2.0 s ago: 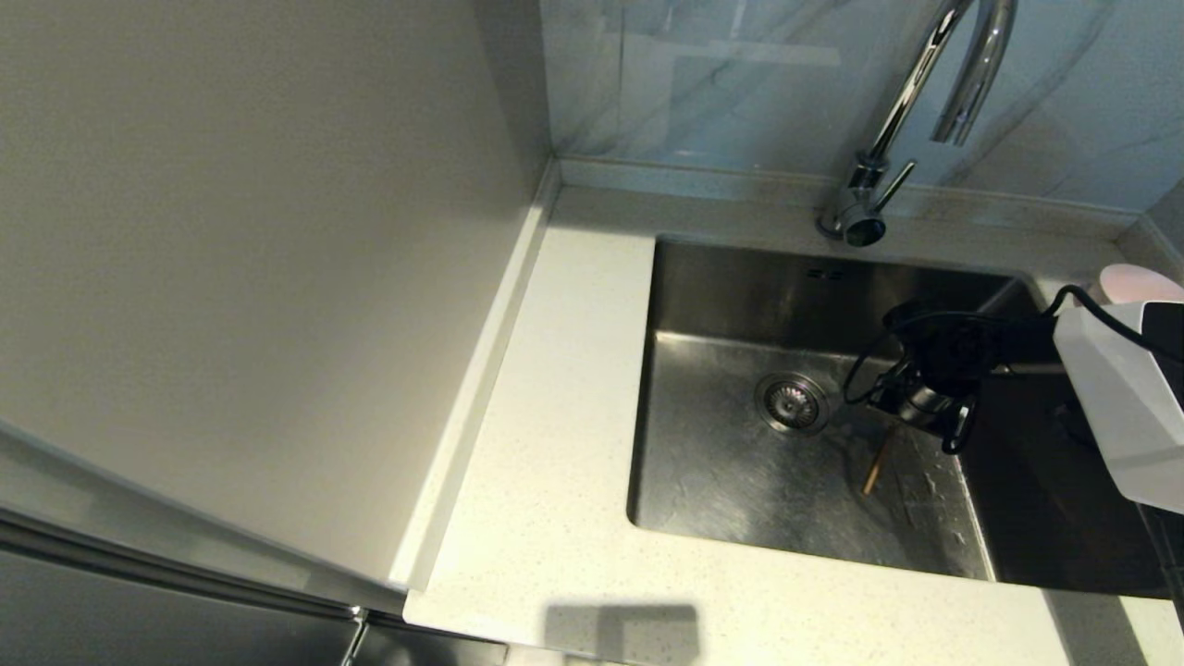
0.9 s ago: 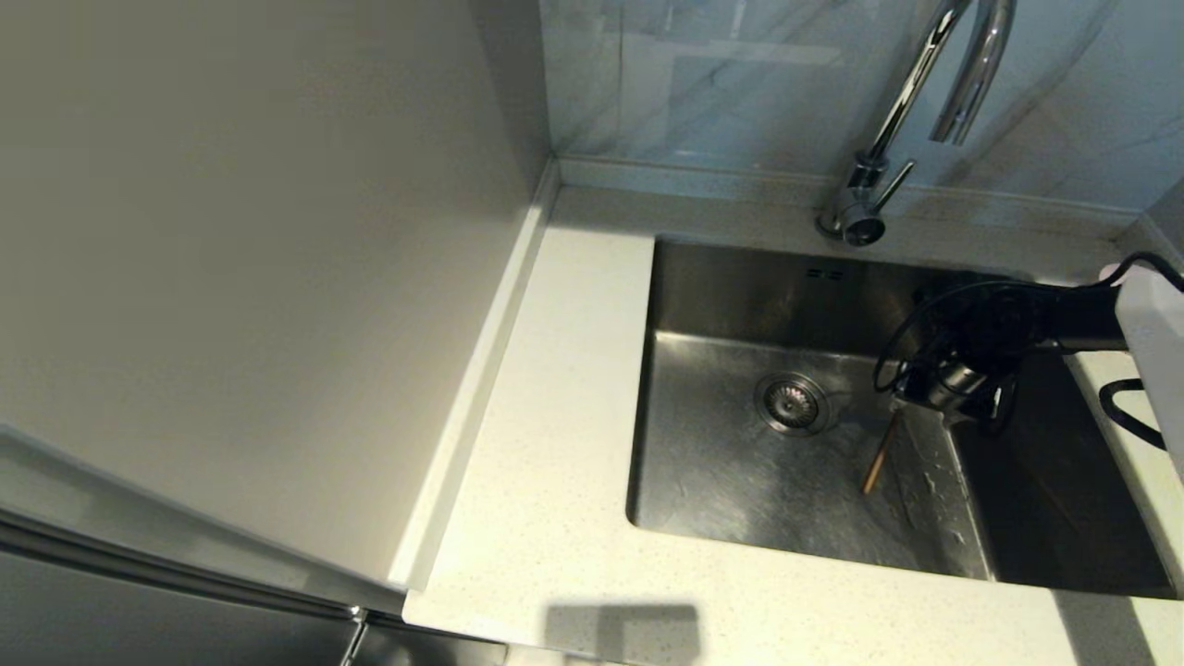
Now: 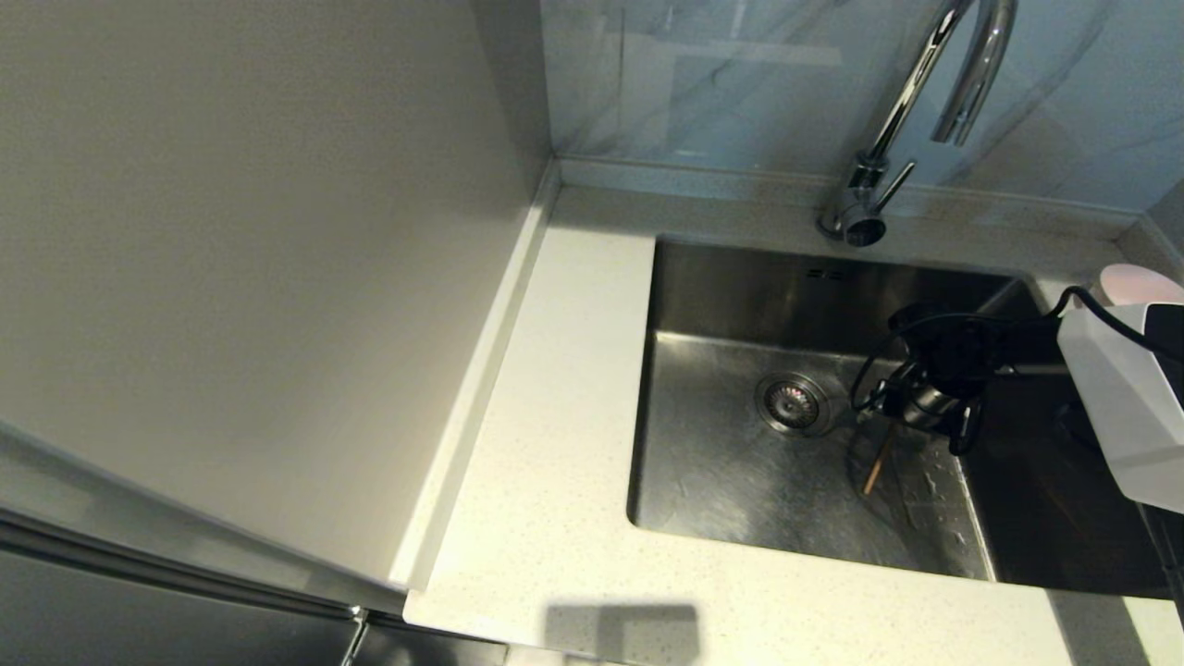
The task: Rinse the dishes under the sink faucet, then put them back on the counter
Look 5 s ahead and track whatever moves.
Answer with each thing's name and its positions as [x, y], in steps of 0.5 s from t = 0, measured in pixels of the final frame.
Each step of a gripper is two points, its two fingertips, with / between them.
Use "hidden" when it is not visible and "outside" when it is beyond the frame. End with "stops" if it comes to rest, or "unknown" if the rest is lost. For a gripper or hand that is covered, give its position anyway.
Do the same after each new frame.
wooden chopstick: [892, 427] [892, 427] [892, 427] [901, 421] [912, 413] [923, 404] [934, 391] [945, 378] [971, 362] [1022, 349] [1134, 314]
robot's right gripper: [872, 421]/[935, 441] [869, 427]/[935, 448] [882, 433]/[919, 445] [899, 439]/[902, 440] [911, 421]/[914, 422] [922, 409]/[925, 410] [929, 400]/[932, 401] [944, 375]/[948, 376] [967, 361]/[971, 362] [1018, 353]/[1022, 355] [1143, 316]/[1149, 315]

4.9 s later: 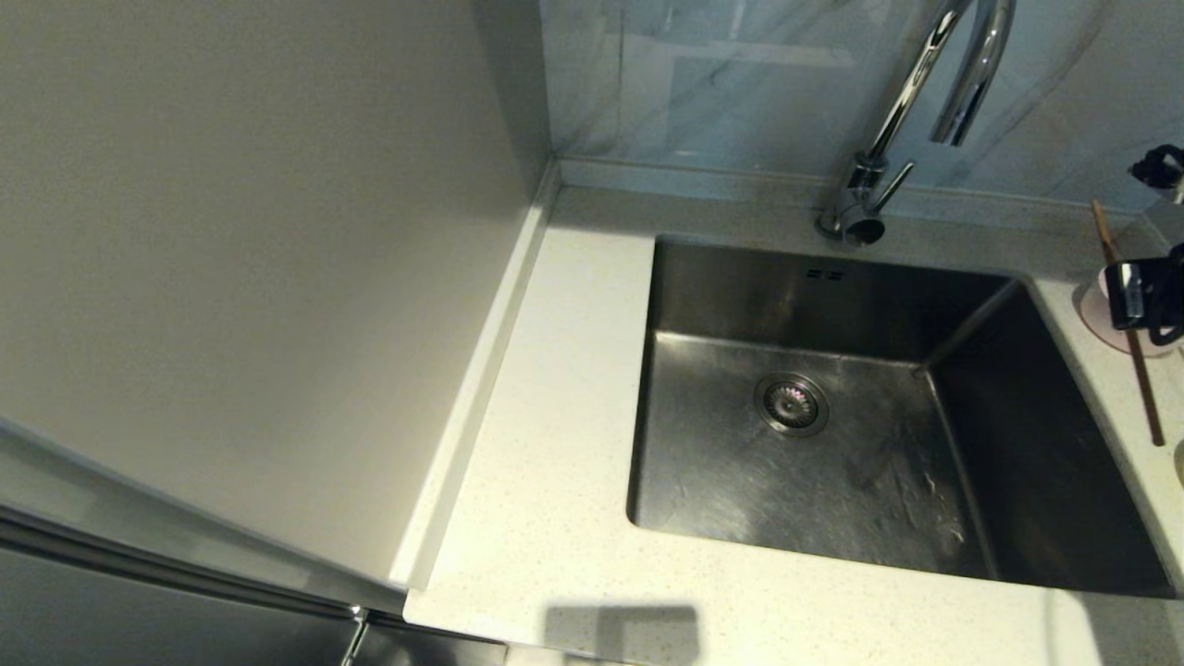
wooden chopstick: [1127, 322] [1179, 263] hidden [1182, 280] [1182, 331] hidden hidden [1182, 322] [1182, 317] stops
robot's right gripper: [1123, 323]/[1129, 322] outside outside outside outside outside outside outside [1165, 366]/outside outside outside

